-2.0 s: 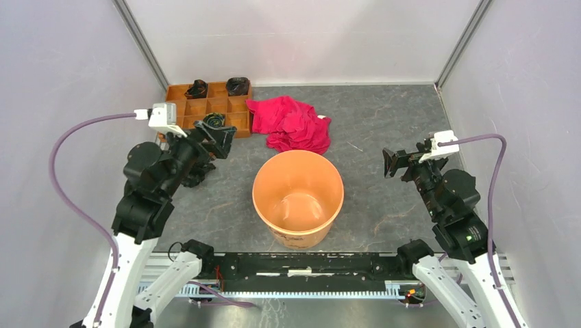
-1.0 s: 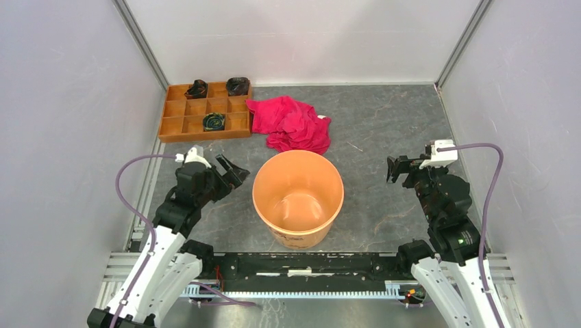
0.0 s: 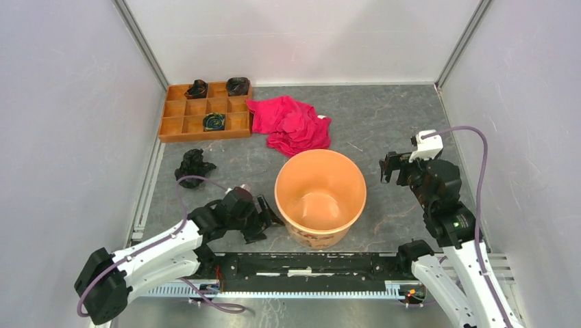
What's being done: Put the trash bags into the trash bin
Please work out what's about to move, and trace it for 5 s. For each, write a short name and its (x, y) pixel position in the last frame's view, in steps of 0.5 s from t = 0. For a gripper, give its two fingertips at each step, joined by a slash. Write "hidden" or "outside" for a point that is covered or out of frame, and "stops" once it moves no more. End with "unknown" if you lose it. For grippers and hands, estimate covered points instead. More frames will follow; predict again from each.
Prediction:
orange trash bin: (320, 198) (384, 174) (388, 172) (388, 172) (388, 172) (388, 172) (418, 164) (424, 163) stops
black trash bag: (193, 169) (193, 169) (193, 169) (193, 169) (193, 169) (199, 168) (227, 170) (269, 182) (278, 178) stops
robot's left gripper: (267, 235)/(283, 224) (329, 209)/(347, 200) (258, 167)/(284, 167) (184, 172)/(205, 156) (172, 194)/(187, 174) (192, 192)/(204, 177) (225, 186)/(230, 180) (268, 194)/(268, 194) (272, 186)/(272, 186) (271, 187)/(271, 187) (270, 179)/(270, 179)
robot's right gripper: (381, 159)/(411, 155) (402, 140)/(437, 134) (390, 144)/(422, 135) (356, 145)/(379, 130) (309, 169)/(323, 147) (306, 201)/(323, 178) (349, 191)/(369, 176) (308, 204)/(325, 187) (300, 211)/(309, 196) (293, 199)/(301, 185) (288, 191)/(288, 191)

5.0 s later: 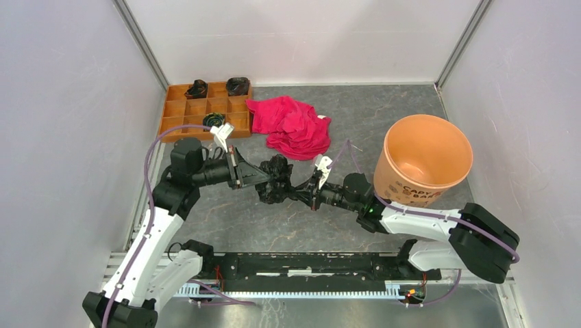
black trash bag: (275, 179) (284, 188) (284, 188) (284, 187) (280, 180) (276, 172) (271, 181) (260, 202) (258, 200) (266, 192) (275, 184)
robot's left gripper: (270, 177)/(270, 177) (255, 159)/(255, 159) (245, 164)/(245, 164) (249, 165)/(249, 165) (249, 167)/(249, 167) (188, 141)/(213, 135) (178, 143)/(205, 133) (186, 146)/(212, 137) (197, 145)/(223, 138) (236, 153)/(258, 153) (254, 160)/(272, 162)
robot's right gripper: (288, 192)/(288, 192) (303, 211)/(303, 211) (318, 204)/(325, 198) (314, 188)/(334, 173) (301, 180)/(301, 180) (314, 120)/(314, 120) (278, 87)/(278, 87) (297, 196)/(297, 196) (293, 158)/(293, 158) (297, 147)/(299, 145) (309, 157)/(330, 139)

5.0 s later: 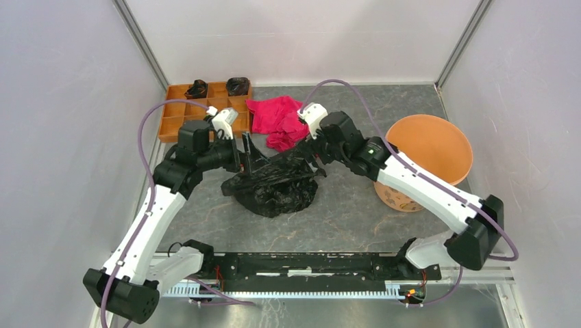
robot's left gripper: (252, 159)/(270, 161) (271, 159)/(290, 163) (264, 153)/(285, 155) (242, 150)/(266, 150) (238, 144)/(263, 143) (253, 149)/(276, 150) (260, 164)/(280, 167) (261, 178)/(278, 178) (284, 201)/(304, 201) (278, 198)/(298, 194) (280, 192)/(280, 192)
robot's right gripper: (308, 156)/(328, 139) (314, 180)/(335, 162) (306, 192)/(323, 182) (274, 172)/(274, 172) (304, 207)/(309, 195) (312, 183)/(329, 166) (298, 176)/(309, 160) (286, 157)/(286, 157) (292, 154)/(292, 154) (299, 164)/(299, 164) (304, 168)/(316, 158)

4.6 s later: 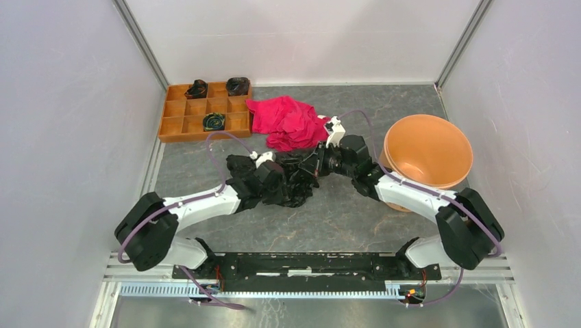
black trash bag: (274, 178) (275, 181) (275, 184) (278, 184) (275, 179) (267, 174) (263, 181) (262, 191) (263, 191) (264, 188) (266, 183)
robot's left gripper: (280, 195)/(289, 193) (281, 193)/(281, 193) (283, 194)/(283, 194) (287, 195)/(287, 195) (284, 193)/(284, 193) (269, 133)/(269, 133) (254, 151)/(257, 144) (216, 144)/(236, 131) (264, 190)/(288, 192) (258, 200)/(281, 205) (253, 190)/(253, 190)
robot's right gripper: (300, 164)/(300, 164) (303, 179)/(315, 165) (302, 179)/(312, 171) (314, 162)/(314, 162) (326, 152)/(326, 152) (325, 178)/(325, 178) (327, 200)/(336, 190) (310, 199)/(323, 176) (311, 186)/(316, 181) (305, 168)/(305, 168) (308, 164)/(309, 163)

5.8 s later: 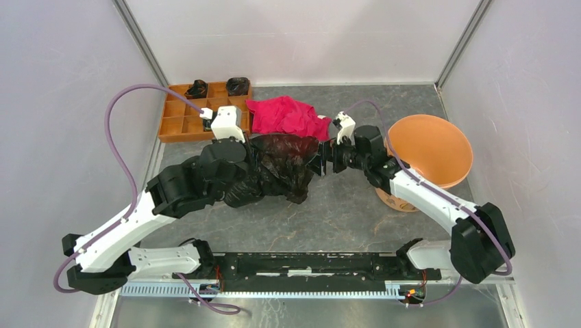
black trash bag: (269, 170) (271, 170) (271, 166) (278, 74) (278, 154) (276, 107) (273, 94) (277, 89) (271, 134) (272, 163) (281, 179)
robot's left gripper: (256, 147)/(256, 147) (255, 143)/(255, 143) (234, 142)/(234, 142) (205, 78)/(205, 78) (237, 177)/(237, 177) (209, 110)/(209, 110) (223, 137)/(223, 137) (216, 135)/(216, 135) (195, 129)/(195, 129) (273, 135)/(273, 135) (296, 149)/(296, 149)
robot's right gripper: (306, 166)/(324, 158) (303, 176)/(314, 172) (313, 156)/(313, 156) (362, 81)/(362, 81) (313, 187)/(313, 187) (334, 117)/(334, 117) (312, 159)/(312, 159) (316, 145)/(316, 145) (318, 140)/(318, 140) (289, 155)/(291, 147) (280, 173)/(289, 149)

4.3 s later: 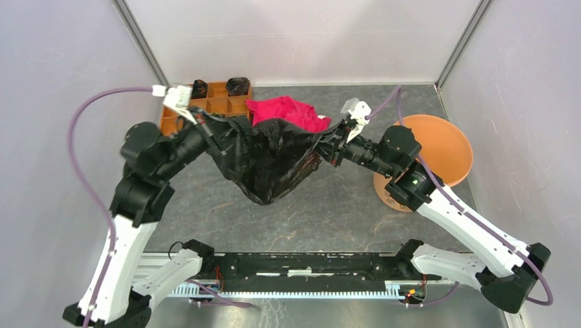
orange trash bin: (424, 163) (424, 163) (424, 163) (424, 163) (424, 163) (424, 163) (424, 163) (424, 163) (412, 163) (376, 163) (340, 163)
black trash bag: (269, 157) (278, 172) (287, 188) (293, 203) (294, 206) (292, 205) (291, 204) (281, 194) (258, 165) (246, 150) (235, 135)
robot's left gripper: (248, 121)/(248, 121) (289, 146)/(289, 146) (293, 154)/(293, 154) (316, 181)/(316, 181) (309, 191)/(329, 201) (313, 212)/(333, 230) (319, 219)/(336, 238) (307, 216)/(309, 218) (268, 158)/(268, 158) (246, 141)/(246, 141) (235, 131)/(235, 131)
robot's right gripper: (303, 139)/(305, 137) (281, 174)/(287, 148) (300, 169)/(318, 149) (343, 156)/(370, 142) (349, 157)/(377, 144) (362, 153)/(392, 142) (385, 150)/(417, 143) (384, 148)/(417, 143) (372, 139)/(402, 132) (373, 153)/(388, 147) (344, 164)/(346, 163)

